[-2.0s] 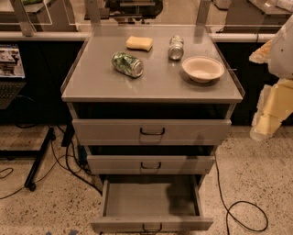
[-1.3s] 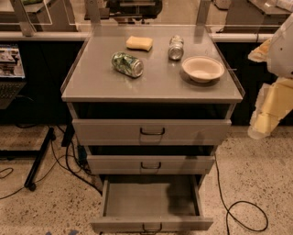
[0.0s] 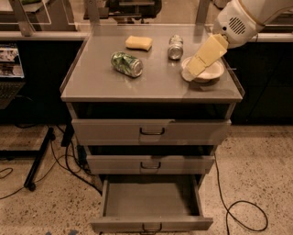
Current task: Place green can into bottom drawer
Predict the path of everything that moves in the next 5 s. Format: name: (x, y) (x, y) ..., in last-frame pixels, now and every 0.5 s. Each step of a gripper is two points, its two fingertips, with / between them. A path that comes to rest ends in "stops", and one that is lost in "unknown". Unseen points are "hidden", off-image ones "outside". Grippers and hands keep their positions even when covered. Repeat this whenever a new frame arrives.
robot gripper with yellow fingers: (186, 77)/(205, 40) (177, 75)/(196, 45) (169, 73)/(187, 49) (158, 70)/(176, 51) (142, 65)/(161, 51) (143, 65)/(162, 53) (136, 63)/(156, 54) (129, 55)/(146, 53) (128, 56)/(146, 54) (126, 58)/(145, 56) (123, 56)/(141, 53)

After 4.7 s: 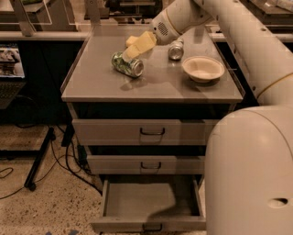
robot gripper with yellow fingers: (125, 58)/(145, 56) (121, 55)/(139, 52) (119, 54)/(136, 51) (117, 56)/(133, 52) (114, 57)/(131, 52) (116, 62)/(130, 54) (117, 67)/(130, 57) (122, 68)/(129, 60) (123, 67)/(129, 61) (122, 67)/(128, 60) (128, 64)/(133, 57)

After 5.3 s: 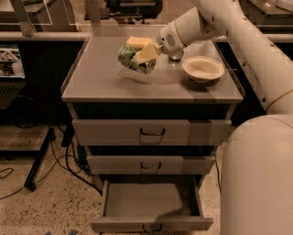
green can: (136, 60) (143, 71) (150, 82) (150, 86) (151, 98) (151, 116) (153, 130) (155, 139) (155, 142) (160, 157) (163, 167)
robot gripper with yellow fingers: (135, 62)/(140, 56) (142, 74)/(147, 66) (150, 86)/(154, 76) (150, 90)/(154, 79) (149, 102)/(154, 91) (149, 121)/(155, 110) (150, 135)/(157, 126) (152, 143)/(158, 135) (152, 146)/(158, 138) (156, 160)/(163, 153) (158, 169)/(166, 163)

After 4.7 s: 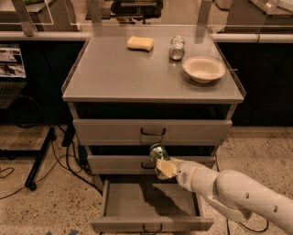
green can: (161, 162) (164, 170) (164, 174) (164, 176) (164, 180) (163, 184) (163, 186) (163, 188) (164, 191) (165, 195) (166, 198)
robot gripper with yellow fingers: (157, 165)/(164, 158) (159, 172)/(166, 166) (160, 175)/(167, 170) (160, 177)/(167, 172) (160, 181)/(167, 176) (161, 184)/(167, 181) (160, 185)/(167, 182) (161, 186)/(167, 184) (162, 189)/(168, 187) (163, 193)/(169, 190) (165, 196)/(170, 193)

